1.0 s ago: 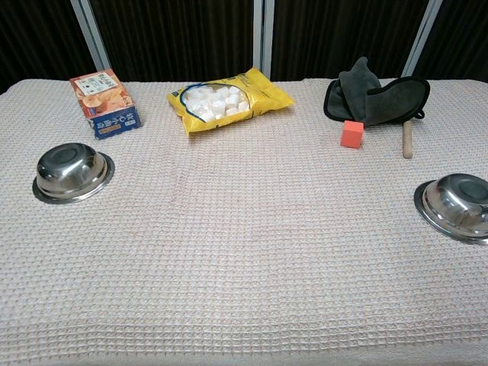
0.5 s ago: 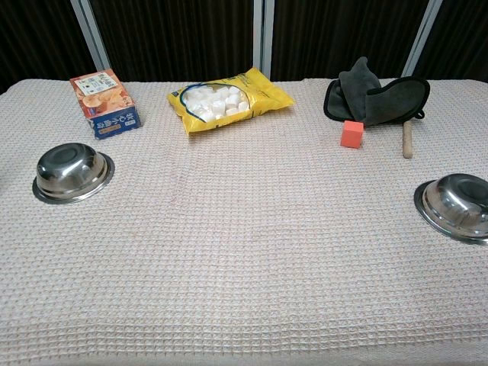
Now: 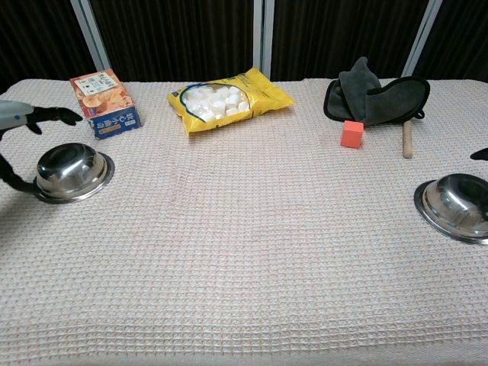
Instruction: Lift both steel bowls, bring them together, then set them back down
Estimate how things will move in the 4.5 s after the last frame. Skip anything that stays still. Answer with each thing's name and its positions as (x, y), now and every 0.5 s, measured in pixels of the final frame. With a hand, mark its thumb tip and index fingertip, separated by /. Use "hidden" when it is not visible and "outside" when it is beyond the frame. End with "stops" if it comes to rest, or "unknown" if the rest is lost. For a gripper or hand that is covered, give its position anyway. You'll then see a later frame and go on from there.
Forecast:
steel bowl: (73, 173) (73, 173) (75, 170) (100, 125) (146, 35) (182, 6) (182, 2) (127, 27) (79, 140) (71, 163)
steel bowl: (460, 208) (460, 208) (458, 203) (422, 145) (352, 38) (253, 6) (223, 2) (291, 33) (441, 160) (452, 188)
left robot hand: (38, 191)/(82, 119) (51, 194)/(100, 135) (59, 195)/(100, 146) (94, 138)/(117, 102) (155, 31)/(150, 17) (194, 2)/(184, 0) (193, 0)/(183, 0) (139, 38)/(128, 0) (64, 166)/(102, 111) (53, 188)/(98, 138)
right robot hand: (486, 213)/(470, 157) (486, 220)/(456, 166) (480, 215)/(452, 165) (435, 158)/(422, 114) (355, 43)/(359, 19) (251, 6)/(260, 0) (220, 0)/(229, 0) (291, 53)/(309, 4) (465, 186)/(445, 121) (480, 210)/(454, 149)

